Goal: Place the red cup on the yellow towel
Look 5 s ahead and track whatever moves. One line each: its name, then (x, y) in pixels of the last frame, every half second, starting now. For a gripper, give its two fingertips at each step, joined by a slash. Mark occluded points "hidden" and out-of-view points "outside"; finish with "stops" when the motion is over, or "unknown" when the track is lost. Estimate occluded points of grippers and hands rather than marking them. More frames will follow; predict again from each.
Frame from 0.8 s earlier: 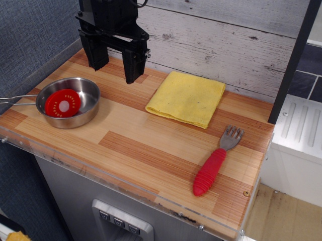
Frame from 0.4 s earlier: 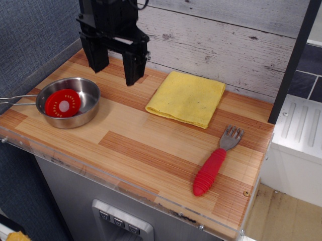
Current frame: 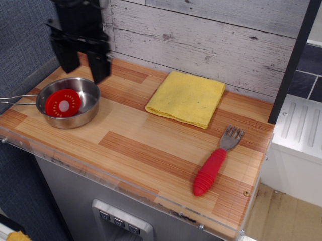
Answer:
red toy tomato half: (62, 104) (62, 104) (62, 105) (60, 107) (59, 107) (59, 106) (59, 103) (71, 81) (108, 60) (146, 68) (169, 75)
black robot gripper: (71, 70)/(100, 81) (37, 71)/(63, 84) (34, 86)/(59, 99) (41, 101)/(65, 112) (45, 110)/(69, 119) (45, 108)/(69, 117) (43, 104)/(63, 113) (54, 82)/(73, 90) (89, 61)/(109, 70) (128, 69)/(148, 78) (152, 77)/(172, 85)

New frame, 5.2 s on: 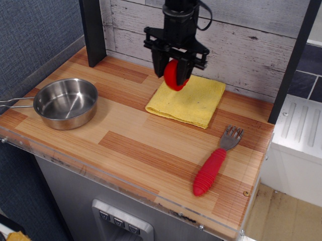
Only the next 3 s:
red toy tomato half: (177, 74) (160, 81) (144, 79) (149, 81) stops
black robot gripper: (160, 76)/(181, 85) (149, 61)/(179, 70) (119, 52)/(153, 62) (83, 59)/(116, 70) (73, 60)/(107, 72) stops

